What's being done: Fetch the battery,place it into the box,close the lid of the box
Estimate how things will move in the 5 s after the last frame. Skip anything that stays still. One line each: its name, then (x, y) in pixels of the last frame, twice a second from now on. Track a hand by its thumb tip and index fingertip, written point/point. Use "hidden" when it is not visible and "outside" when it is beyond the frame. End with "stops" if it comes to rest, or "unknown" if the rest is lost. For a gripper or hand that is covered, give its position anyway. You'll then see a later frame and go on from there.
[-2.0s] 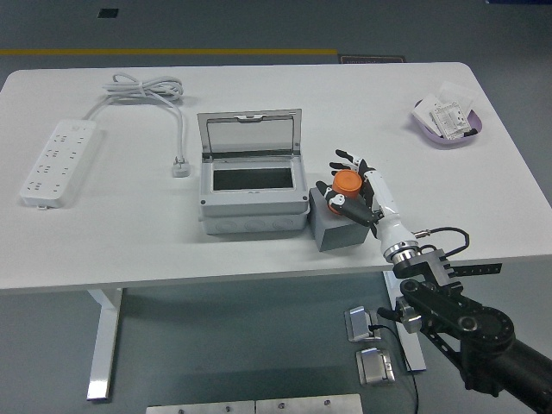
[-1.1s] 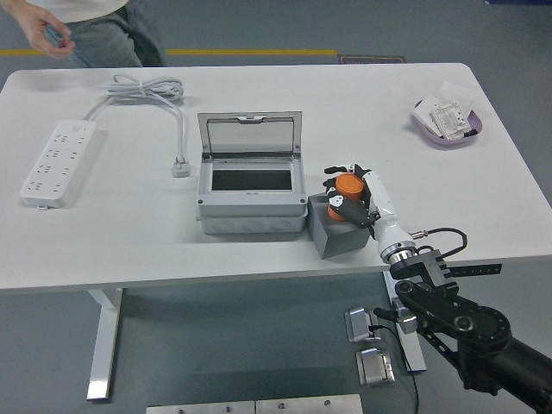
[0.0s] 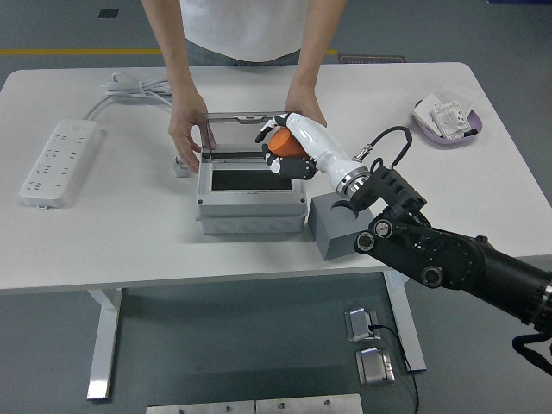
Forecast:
orange cylindrical battery: (288, 147) (265, 157) (262, 166) (262, 162) (262, 173) (262, 179) (265, 178) hidden hidden hidden hidden
five-fingered robot hand: (268, 157)/(257, 141) (246, 168)/(235, 149) (241, 175)/(231, 162) (239, 171)/(226, 152) (231, 164)/(228, 126) (224, 142)/(228, 90) (222, 115)/(227, 62) (228, 117)/(235, 74) (233, 124)/(240, 86) (238, 133)/(243, 98) (238, 139)/(241, 103)
human hand on the right: (290, 130)/(310, 142) (292, 135)/(307, 145) (292, 137)/(302, 143) (292, 137)/(303, 142) (292, 137)/(303, 143) (308, 143)/(316, 153) (322, 149)/(326, 167) (298, 141)/(310, 166) (291, 147)/(304, 168) stops

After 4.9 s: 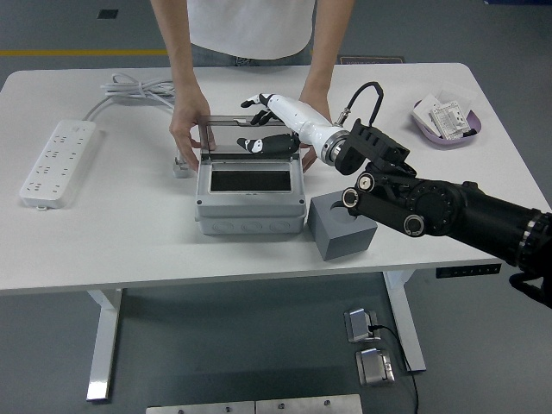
transparent hinged box lid: (250, 137) (250, 137) (250, 136) (250, 136) (250, 136) (250, 137) (250, 140) (249, 151) (249, 156) (249, 173) (249, 174)
five-fingered robot hand: (238, 141)/(241, 105) (237, 129)/(238, 92) (239, 115)/(241, 78) (251, 114)/(258, 78) (252, 119)/(265, 88) (246, 129)/(260, 99) (241, 139)/(252, 106) (231, 168)/(239, 132) (229, 176)/(236, 140) (235, 179)/(242, 143) (254, 155)/(264, 113)
human hand on the left: (213, 148)/(201, 147) (214, 148)/(201, 146) (214, 148)/(201, 146) (214, 148)/(201, 146) (214, 148)/(201, 146) (214, 148)/(201, 146) (213, 148)/(200, 146) (212, 147)/(198, 148) (213, 148)/(201, 147) (175, 58)/(169, 92) outside
human hand on the right: (294, 148)/(303, 169) (292, 148)/(303, 168) (291, 148)/(303, 167) (292, 148)/(303, 167) (292, 148)/(303, 167) (293, 148)/(303, 168) (294, 148)/(303, 168) (294, 136)/(315, 144) (295, 135)/(317, 143) (294, 137)/(318, 149) outside

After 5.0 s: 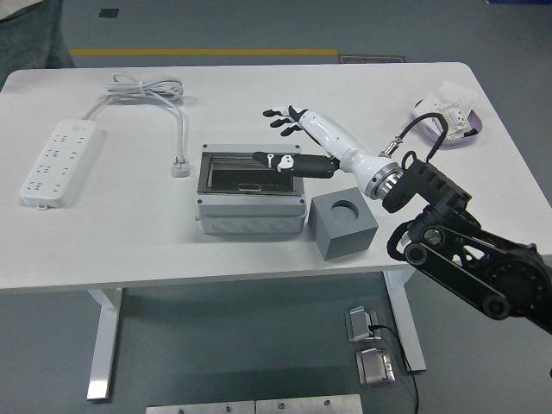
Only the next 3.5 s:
five-fingered robot hand: (254, 155)/(264, 113) (383, 125)/(385, 107) (451, 127)/(436, 118) (464, 131)/(444, 126) (461, 131)/(441, 127) (455, 118)/(439, 112) (461, 111)/(448, 105) (472, 103)/(458, 97)

